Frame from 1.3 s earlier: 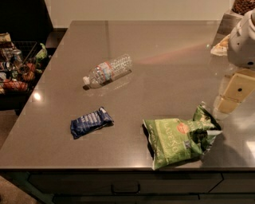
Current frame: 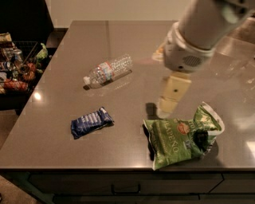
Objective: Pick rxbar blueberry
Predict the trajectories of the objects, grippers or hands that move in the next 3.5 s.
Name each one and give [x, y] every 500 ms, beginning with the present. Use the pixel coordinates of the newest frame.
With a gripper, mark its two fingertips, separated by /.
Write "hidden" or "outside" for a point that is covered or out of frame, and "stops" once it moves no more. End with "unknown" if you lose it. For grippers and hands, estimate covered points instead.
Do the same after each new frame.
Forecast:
blue RXBAR snack bar: [91, 123] [91, 123] [91, 123] [91, 123] [91, 123] [91, 123] [93, 120] [96, 113]
robot gripper: [163, 116]/[154, 57] [140, 122]/[131, 68] [118, 128]/[107, 78] [102, 135]/[91, 89] [98, 139]/[90, 98] [95, 132]/[91, 110] [96, 127]/[93, 111] [99, 120]/[97, 104]

